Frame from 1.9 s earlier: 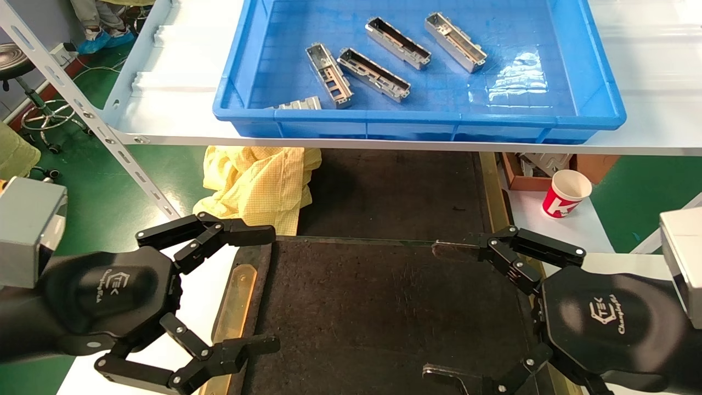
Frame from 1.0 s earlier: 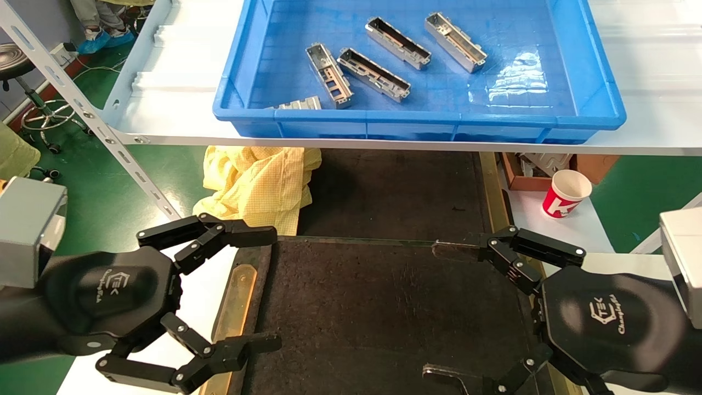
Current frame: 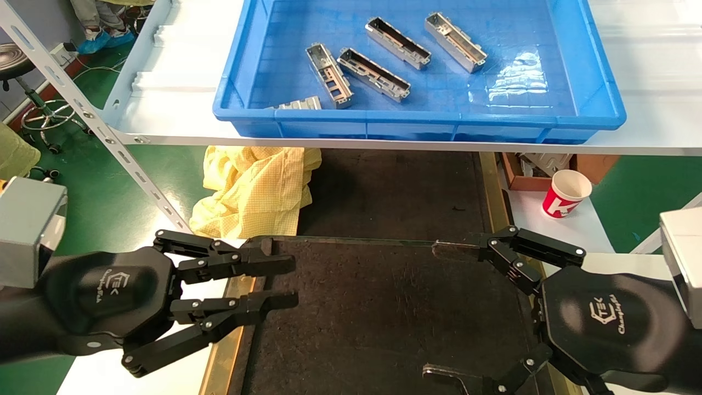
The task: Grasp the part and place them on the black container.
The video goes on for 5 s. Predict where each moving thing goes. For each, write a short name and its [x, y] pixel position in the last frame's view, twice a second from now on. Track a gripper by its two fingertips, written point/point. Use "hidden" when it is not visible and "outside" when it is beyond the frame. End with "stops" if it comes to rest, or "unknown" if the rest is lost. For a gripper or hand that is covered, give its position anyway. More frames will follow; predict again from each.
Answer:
silver metal housing part: [455, 42] [455, 42] [455, 42] [455, 42] [455, 42] [455, 42] [455, 42] [455, 42] [457, 40] [462, 34] [470, 22]
left gripper: [294, 263]/[296, 298] [294, 276]/[295, 284] [294, 276]/[295, 284] [294, 276]/[295, 284] [295, 267]/[297, 294] [287, 247]/[292, 320] [278, 238]/[282, 336] [273, 234]/[278, 343] stops
right gripper: [433, 249]/[424, 373] [433, 249]/[424, 373] [433, 249]/[424, 373] [472, 98]/[442, 162] [455, 10]/[417, 63] [489, 0]/[449, 35] [498, 14]/[454, 49] [492, 25]/[453, 52] [476, 30]/[451, 47] [471, 28]/[457, 40] [482, 15]/[468, 31]

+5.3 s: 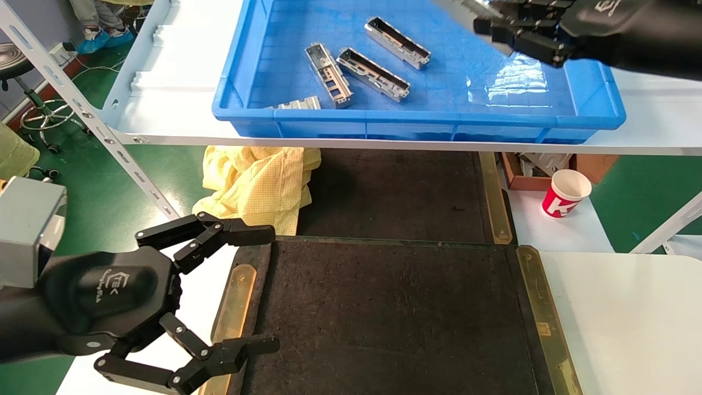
silver metal housing part: [474, 15] [446, 82] [415, 163] [379, 237] [341, 269] [317, 280] [302, 289] stops
right gripper: [488, 8]/[475, 25] [459, 72]/[449, 94] [424, 152]/[418, 176] [384, 226]/[380, 249] [342, 260]/[339, 278] [320, 270]/[316, 289] [305, 280]/[302, 298] [303, 284]/[300, 303] [302, 277]/[297, 305] [308, 259]/[299, 305] [321, 240]/[305, 296]

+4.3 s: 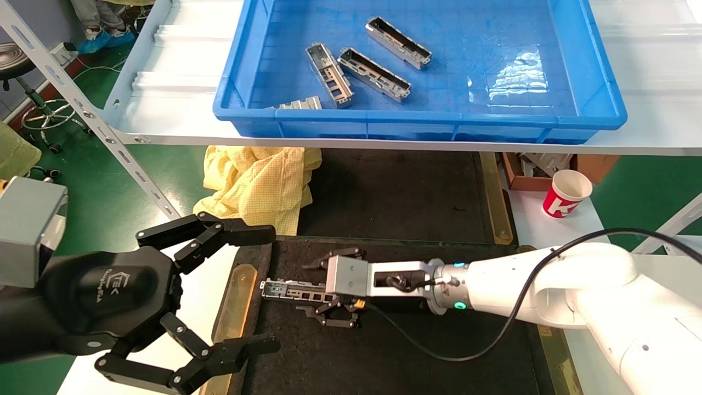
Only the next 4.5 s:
right gripper: [303, 267]/[296, 308] [316, 247]/[303, 300] [328, 228]/[309, 291] [348, 214]/[323, 282] [379, 210]/[356, 288] [409, 221]/[392, 319] [422, 237]/[409, 349] [434, 252]/[426, 379] stops

